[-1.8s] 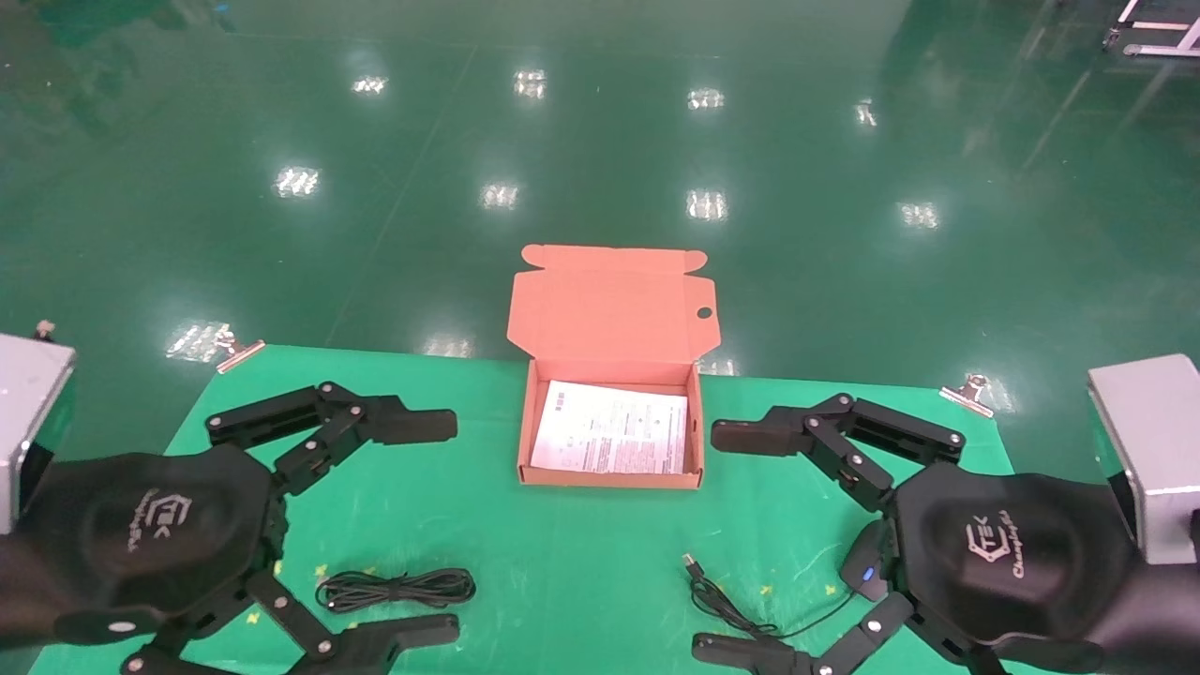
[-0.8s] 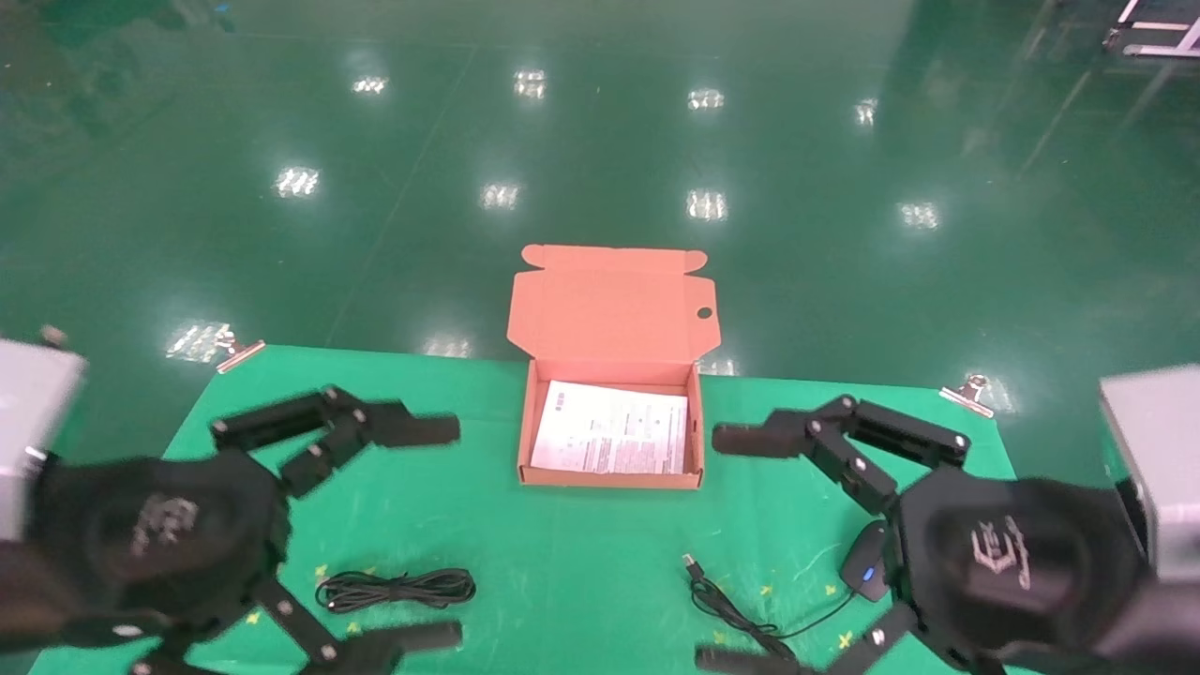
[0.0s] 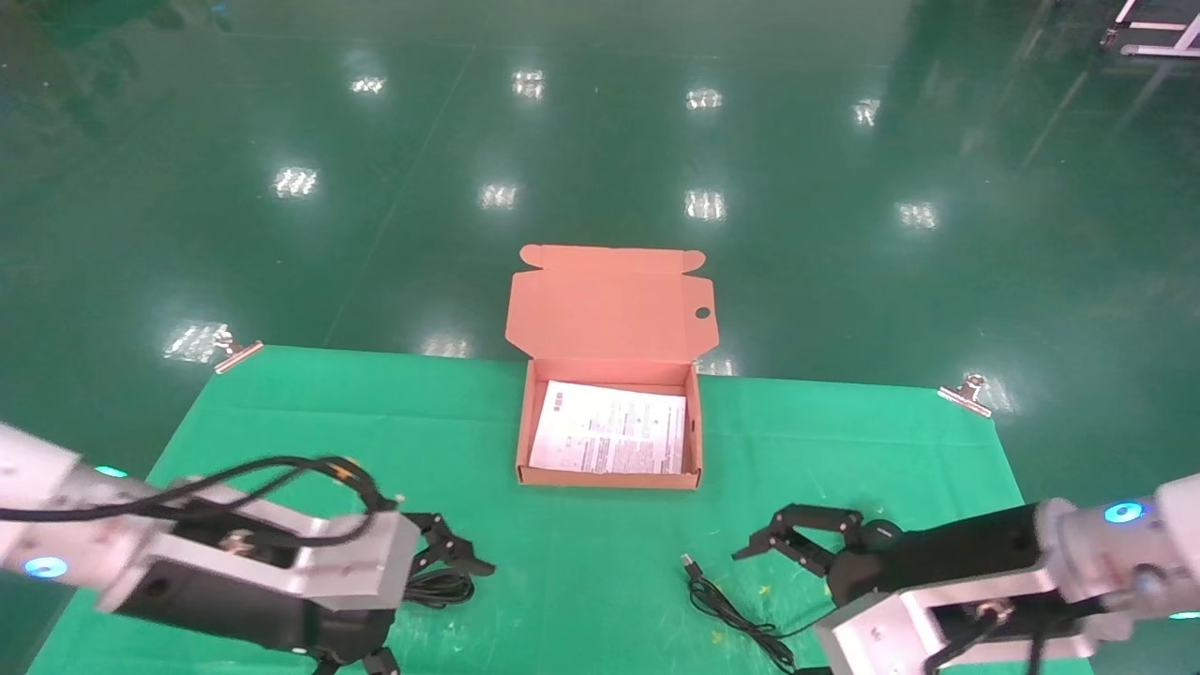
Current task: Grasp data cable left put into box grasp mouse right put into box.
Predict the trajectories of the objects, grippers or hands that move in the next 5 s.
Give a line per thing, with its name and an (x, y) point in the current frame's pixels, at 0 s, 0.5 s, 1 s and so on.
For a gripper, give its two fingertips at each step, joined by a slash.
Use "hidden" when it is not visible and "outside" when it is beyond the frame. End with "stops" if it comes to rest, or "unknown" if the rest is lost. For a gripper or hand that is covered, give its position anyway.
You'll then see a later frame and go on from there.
coiled black data cable: (396, 589) (396, 589) (396, 589) (396, 589) (396, 589) (396, 589) (397, 590) (396, 592) (406, 503) (424, 354) (449, 246)
black wired mouse: (874, 561) (874, 561) (874, 561) (874, 561) (874, 561) (874, 561) (874, 561) (874, 561) (796, 464) (667, 304) (614, 278)
robot's left gripper: outside/(486, 587) (400, 666)/(423, 576) (399, 647)/(410, 567) (401, 639)/(399, 566) (396, 636)/(389, 567) (398, 632)/(391, 569) (400, 623)/(395, 579) (400, 611)/(398, 594) (378, 579)/(378, 569) (403, 375)/(402, 366) (452, 243)/(450, 233)
robot's right gripper: outside/(748, 576) (827, 673)/(780, 592) (792, 668)/(765, 586) (759, 665)/(749, 585) (752, 658)/(746, 582) (751, 654)/(746, 583) (748, 644)/(744, 594) (744, 629)/(743, 610) (774, 533)/(774, 526) (718, 250)/(720, 244) (592, 144)/(594, 136)

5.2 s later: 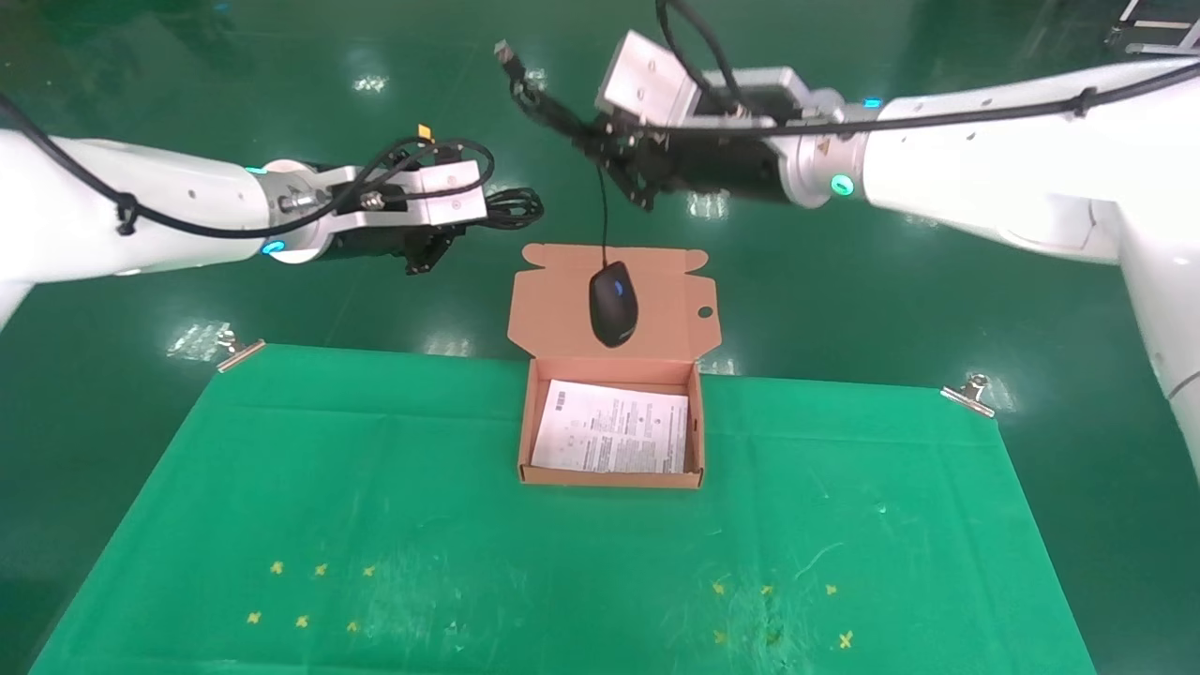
coiled black data cable: (461, 214) (411, 233) (342, 258) (332, 265) (334, 266) (419, 292) (518, 342) (581, 380) (589, 393) (597, 406) (601, 411)
black wired mouse: (613, 304) (584, 301) (596, 394) (572, 428) (575, 431) (582, 439) (581, 442) (577, 443) (572, 445) stops
robot's left gripper: (453, 235)/(451, 225) (403, 252)/(401, 242) (334, 279)/(331, 270) (320, 286)/(318, 276) (321, 287)/(319, 277) (407, 307)/(405, 298) (535, 356)/(535, 348) (592, 395)/(593, 386) (596, 401)/(597, 390) (579, 358)/(580, 335) (557, 270)/(547, 221)
robot's right gripper: (581, 152)/(584, 145) (575, 206)/(577, 200) (564, 294)/(566, 288) (603, 364)/(605, 359) (605, 387)/(605, 381) (619, 382)/(621, 365) (715, 352)/(728, 307) (788, 335)/(813, 266) (796, 332)/(824, 259) (796, 305)/(826, 231) (797, 283)/(826, 206)

